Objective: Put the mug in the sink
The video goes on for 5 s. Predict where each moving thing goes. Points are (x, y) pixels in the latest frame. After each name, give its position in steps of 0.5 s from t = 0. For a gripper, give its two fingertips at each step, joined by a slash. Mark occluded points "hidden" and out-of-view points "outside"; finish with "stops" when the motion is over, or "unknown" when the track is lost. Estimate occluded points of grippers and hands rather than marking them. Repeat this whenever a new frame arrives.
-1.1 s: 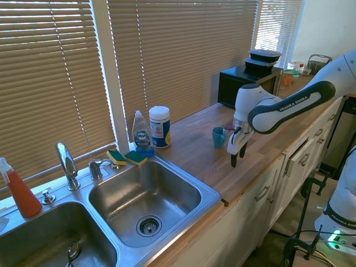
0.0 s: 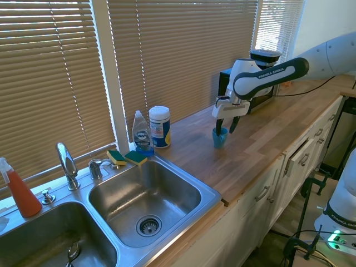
teal mug: (220, 137) (220, 137) (220, 137) (220, 137) (220, 137) (219, 135) (214, 132) (190, 135) (167, 146) (147, 165) (133, 185)
gripper: (230, 134)/(218, 137) (232, 131)/(218, 132) (234, 135)/(220, 135) (232, 140)/(219, 140) (229, 141)/(221, 141) (226, 141)/(223, 141) (220, 134)/(220, 134) (194, 137)/(194, 137) (168, 150)/(168, 150) (152, 168)/(152, 168) (138, 189)/(137, 189)

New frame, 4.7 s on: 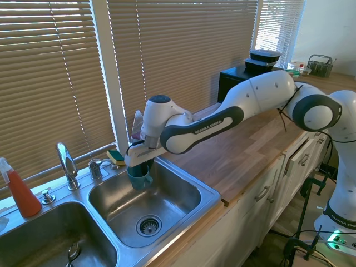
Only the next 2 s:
teal mug: (139, 177) (128, 192) (128, 205) (129, 209) (130, 213)
gripper: (143, 178)/(143, 178) (135, 191)/(135, 191) (134, 204)/(134, 204) (136, 212)/(136, 212) (136, 212)/(135, 212)

